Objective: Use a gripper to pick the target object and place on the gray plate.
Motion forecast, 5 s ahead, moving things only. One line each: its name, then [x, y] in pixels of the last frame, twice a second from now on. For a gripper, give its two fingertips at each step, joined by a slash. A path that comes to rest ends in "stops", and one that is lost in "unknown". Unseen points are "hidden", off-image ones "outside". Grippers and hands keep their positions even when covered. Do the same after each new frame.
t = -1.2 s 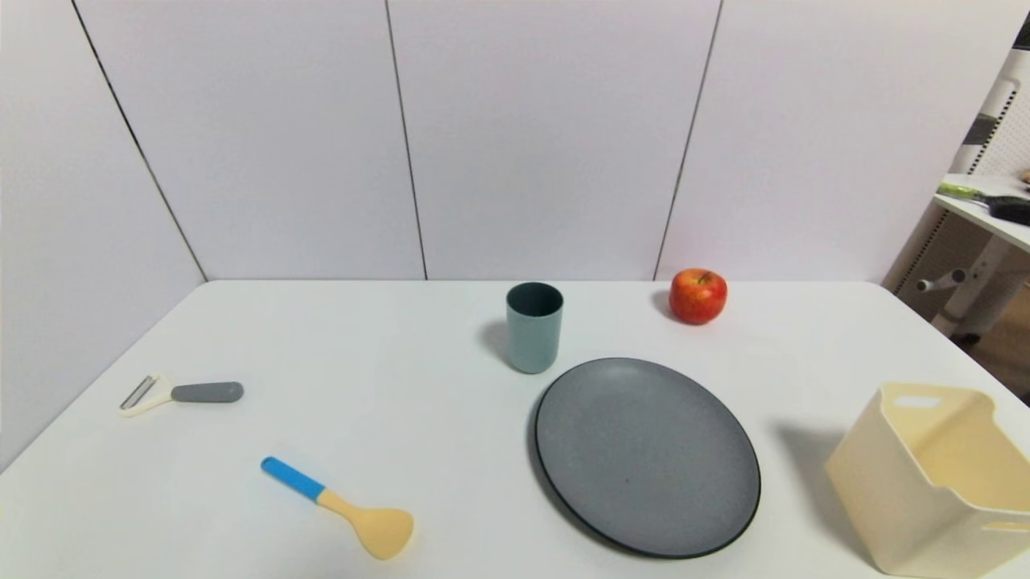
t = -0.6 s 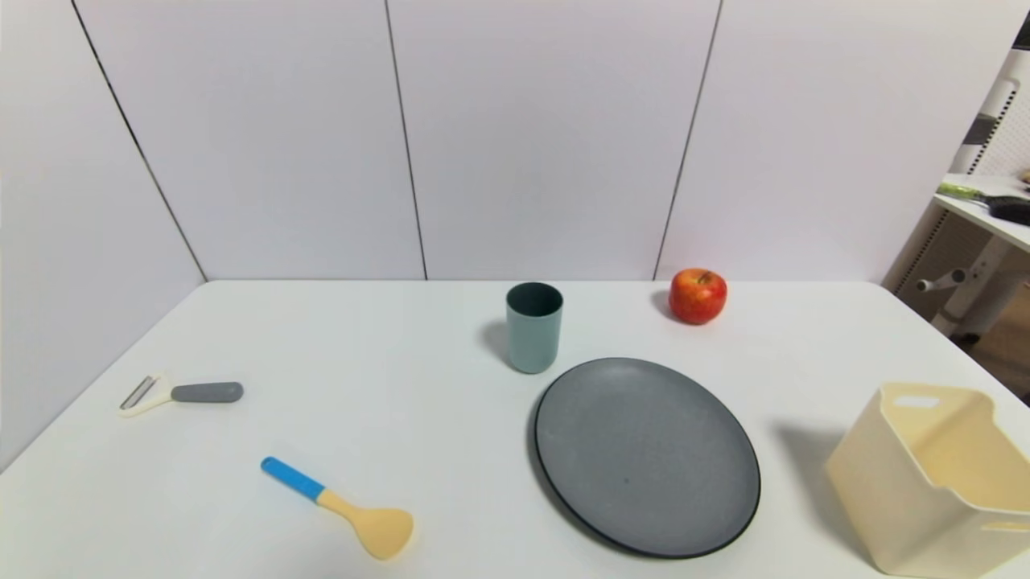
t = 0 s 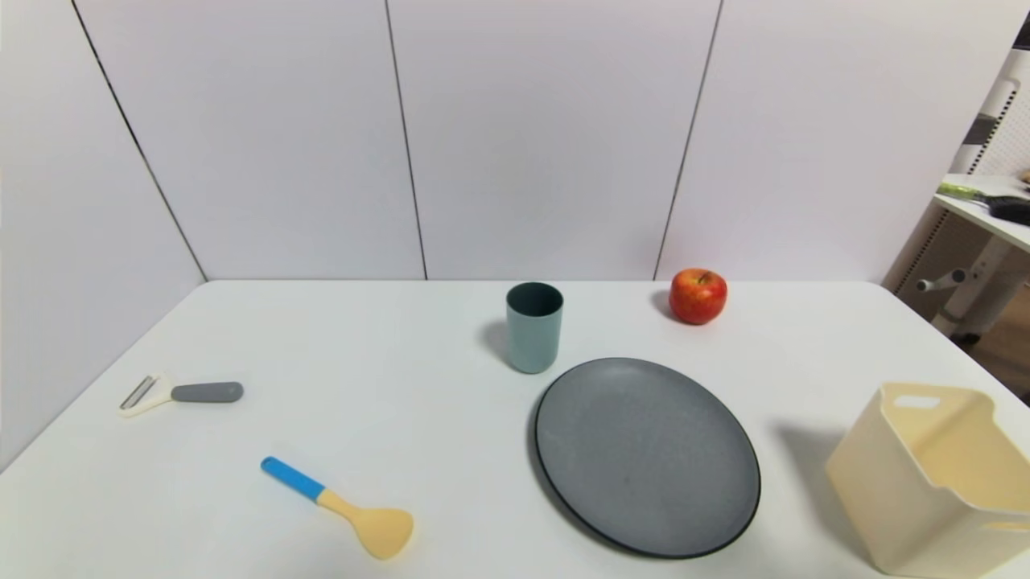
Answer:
teal plastic cup: [534, 326] [534, 326] [534, 326] [534, 326] [534, 326] [534, 326] [535, 326] [536, 324] [538, 321] [541, 313] [572, 291]
robot's right gripper: outside outside outside [517, 192]/[580, 156] [512, 276]/[563, 233] [508, 316]/[554, 271] [510, 314]/[554, 271] [515, 319]/[557, 277] [510, 317]/[550, 277] [515, 311]/[542, 284] [535, 261]/[567, 238]

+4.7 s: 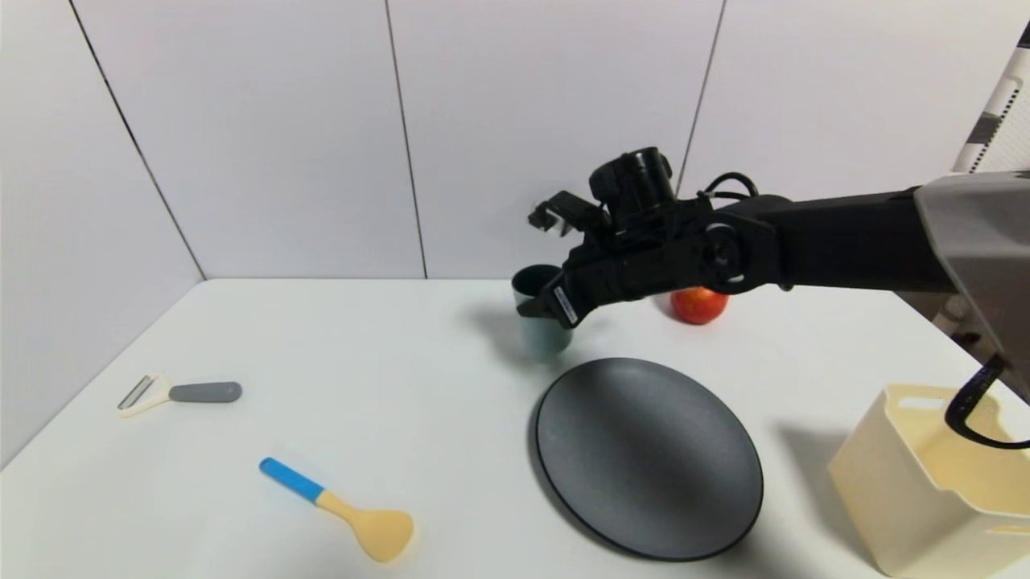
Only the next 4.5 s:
teal plastic cup: [542, 309] [598, 276] [671, 355] [679, 376] [707, 440] [697, 444] stops
robot's right gripper: [518, 300]/[546, 274] [570, 250]/[605, 228] [645, 341]/[680, 313] [647, 351]/[684, 324] [647, 343]/[696, 311] [727, 181]/[781, 163] outside outside outside outside

